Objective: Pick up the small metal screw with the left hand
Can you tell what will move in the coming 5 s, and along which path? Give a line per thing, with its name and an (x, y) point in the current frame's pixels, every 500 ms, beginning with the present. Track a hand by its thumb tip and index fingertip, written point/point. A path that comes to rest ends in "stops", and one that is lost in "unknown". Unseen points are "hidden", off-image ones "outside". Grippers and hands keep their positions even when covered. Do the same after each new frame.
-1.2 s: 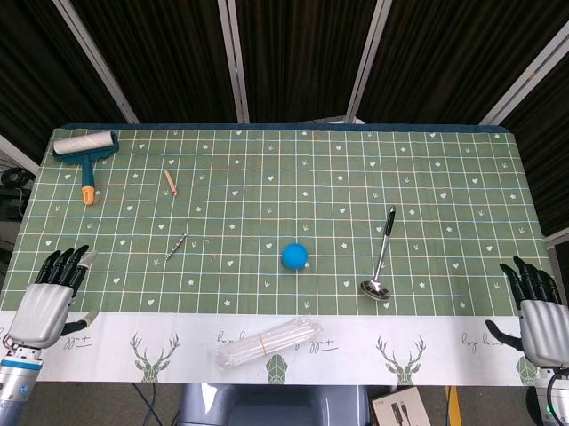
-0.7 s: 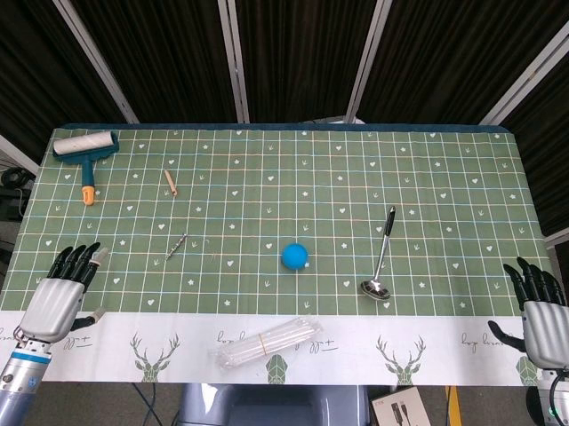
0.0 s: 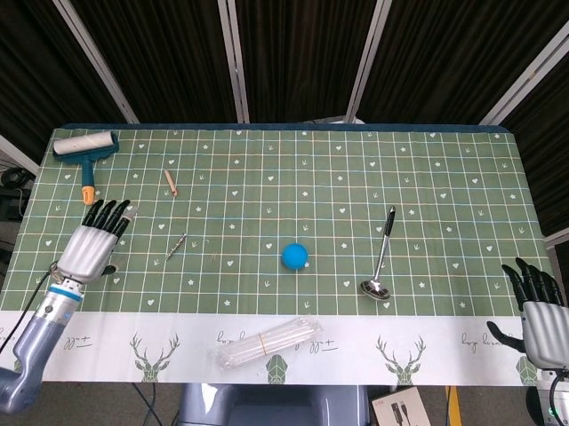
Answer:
left hand: (120, 264)/(135, 208) (148, 253)/(167, 205) (160, 254)/(178, 212) (173, 254)/(190, 216) (187, 253)/(204, 215) (194, 251)/(206, 225) (195, 251)/(200, 240) (195, 255)/(203, 243) (196, 255)/(203, 244) (195, 254)/(201, 243) (193, 252)/(199, 242)
right hand: (487, 322)/(502, 265) (491, 322)/(507, 265) (491, 321)/(510, 264) (491, 320)/(511, 264) (493, 320)/(512, 264) stops

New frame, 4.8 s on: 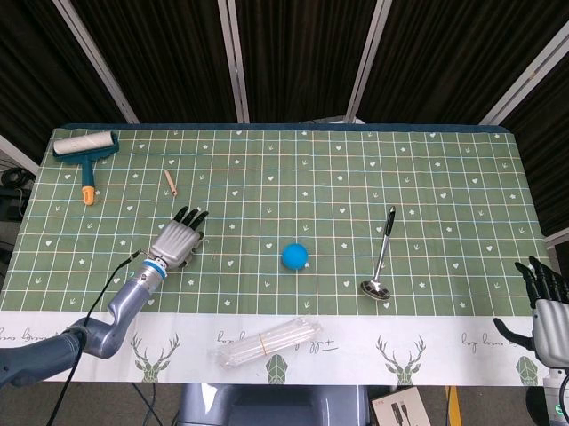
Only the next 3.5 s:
small metal screw: hidden hidden hidden hidden (190, 247) (195, 244) (209, 247) (213, 250)
left hand: (193, 253)/(199, 242) (193, 251)/(199, 241) (194, 252)/(200, 241) (191, 253)/(198, 242) (193, 249)/(196, 241) (199, 246)/(199, 240) (215, 249)/(212, 244) (219, 251)/(216, 246)

